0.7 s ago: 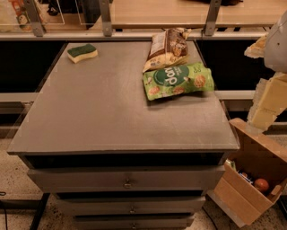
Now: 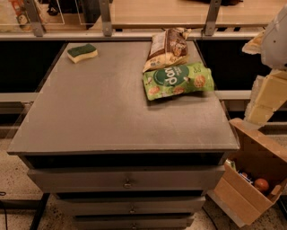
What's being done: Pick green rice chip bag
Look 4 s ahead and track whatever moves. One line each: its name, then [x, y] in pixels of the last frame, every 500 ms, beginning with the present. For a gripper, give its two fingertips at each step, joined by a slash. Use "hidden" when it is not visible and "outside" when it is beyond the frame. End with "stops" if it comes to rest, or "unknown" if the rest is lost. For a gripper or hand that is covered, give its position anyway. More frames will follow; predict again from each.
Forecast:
green rice chip bag: [178, 81] [178, 81] [179, 81] [179, 81] [179, 81] [179, 82] [178, 83] [183, 77] [187, 72]
robot gripper: [249, 127]/[243, 49] [226, 115]/[221, 46] [208, 109]/[205, 48] [192, 106]/[193, 51] [177, 102]/[180, 55] [176, 100]/[179, 65] [174, 97]/[177, 75] [179, 90]/[181, 73] [183, 83]/[186, 71]

